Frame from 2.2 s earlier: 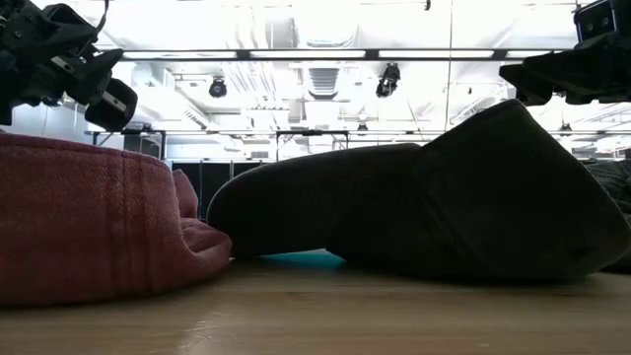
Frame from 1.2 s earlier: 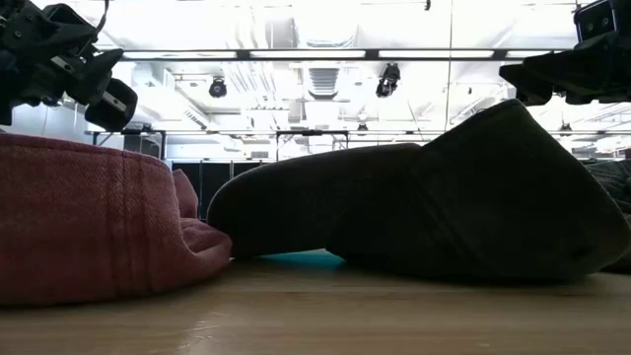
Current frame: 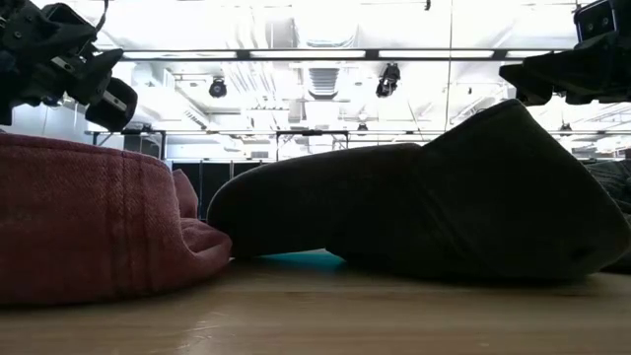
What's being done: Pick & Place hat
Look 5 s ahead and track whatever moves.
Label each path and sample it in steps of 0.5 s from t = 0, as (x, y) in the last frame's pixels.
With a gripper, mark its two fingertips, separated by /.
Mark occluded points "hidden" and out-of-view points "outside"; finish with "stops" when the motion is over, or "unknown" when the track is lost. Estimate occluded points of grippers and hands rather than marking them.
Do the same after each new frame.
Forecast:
gray denim cap: (627, 215) (627, 215) (627, 215) (627, 215) (627, 215) (627, 215) (627, 215) (626, 203) (623, 183) (623, 197) (623, 210)
robot's left gripper: (116, 60)/(94, 43) (126, 48)/(105, 34) outside (151, 5)/outside (166, 19)/(157, 1) (165, 18)/outside (175, 62)/(170, 43) (175, 74)/(171, 55) (175, 75)/(172, 56) (178, 79)/(175, 60) (178, 79)/(176, 61)
robot's right gripper: (522, 64)/(501, 70) (516, 68)/(497, 72) (519, 9)/(500, 39) outside outside outside outside outside outside outside outside

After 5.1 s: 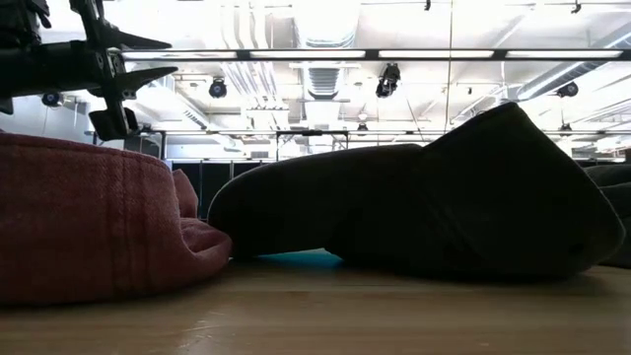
gray denim cap: (623, 213) (623, 213) (623, 213) (623, 213) (622, 215) (616, 161) (522, 92) (416, 45) (340, 2) (331, 4) (335, 17)
robot's left gripper: (178, 79)/(176, 61) (178, 80)/(176, 62) (177, 91)/(176, 73) (177, 95)/(176, 77) (177, 97)/(176, 79) (177, 99)/(176, 81) (177, 98)/(177, 80) (181, 89)/(180, 72) (221, 81)/(222, 64) (302, 39)/(304, 22) (345, 11)/outside
robot's right gripper: outside outside outside outside outside (599, 152)/(587, 133) (531, 20)/(531, 20) outside outside outside outside

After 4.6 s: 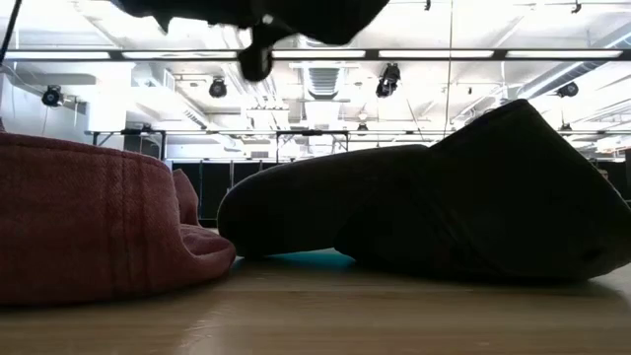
gray denim cap: (332, 5) (335, 20) (309, 25) (284, 31) (268, 29) (268, 16) (267, 18) (263, 42) (250, 57) (250, 61) (247, 49)
robot's left gripper: (319, 17)/outside (332, 42)/(338, 26) (308, 41)/(315, 27) (307, 27)/(313, 12) (301, 32)/(308, 20) (193, 43)/(201, 39) (263, 24)/(269, 11) (295, 57)/(303, 48) (278, 95)/(286, 91) (218, 48)/(225, 40) (253, 82)/(260, 71)
robot's right gripper: outside outside (412, 37)/(413, 37) outside outside outside outside (343, 17)/(343, 18) (321, 31)/(321, 31) (328, 33)/(328, 34) (321, 19)/(321, 20)

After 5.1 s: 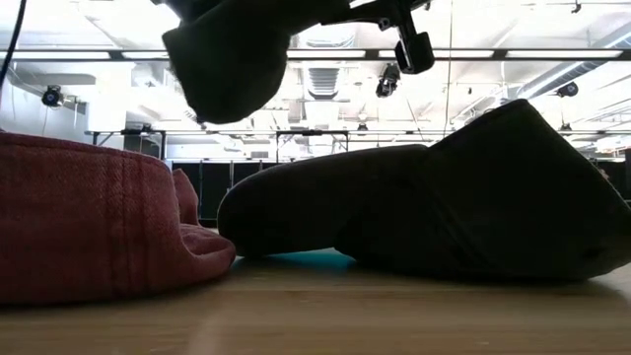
gray denim cap: (246, 45) (257, 56) (289, 65) (385, 76) (419, 143) (420, 181) hidden hidden hidden hidden hidden
robot's left gripper: (266, 81)/(274, 70) (255, 68)/(263, 60) (210, 43)/(216, 35) (199, 58)/(205, 52) (204, 68)/(211, 62) (203, 67)/(210, 62) (202, 68)/(208, 63) (202, 68)/(209, 63) (201, 66)/(206, 60) (215, 94)/(206, 84) (227, 160)/(203, 153)
robot's right gripper: (321, 21)/(322, 21) (324, 28)/(324, 29) (343, 30)/(343, 30) (432, 53)/(432, 53) (442, 115)/(442, 115) (416, 148)/(416, 148) (423, 171)/(418, 164) (451, 153)/(440, 149) (441, 153)/(437, 154) (461, 115)/(447, 123) (511, 93)/(502, 107)

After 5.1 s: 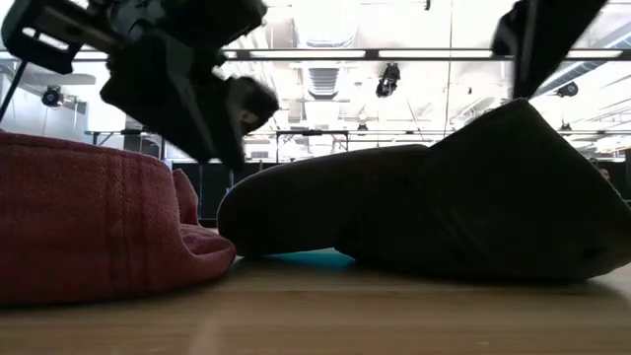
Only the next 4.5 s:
dark olive cap: (441, 200) (454, 207) (461, 202) (459, 198) (470, 217) (462, 138) (454, 26) (406, 123) (434, 150) (431, 161)
robot's left gripper: (244, 161)/(219, 154) (300, 174)/(282, 173) (316, 133)/(306, 126) (301, 192)/(293, 197) (362, 218)/(368, 227) (403, 134)/(403, 134) (420, 6)/(420, 6) (379, 92)/(379, 92) (403, 119)/(403, 118) (402, 144)/(403, 139)
robot's right gripper: (536, 85)/(523, 101) outside outside outside outside outside outside (611, 12)/(617, 21) (593, 30)/(599, 37) (594, 30)/(600, 37)

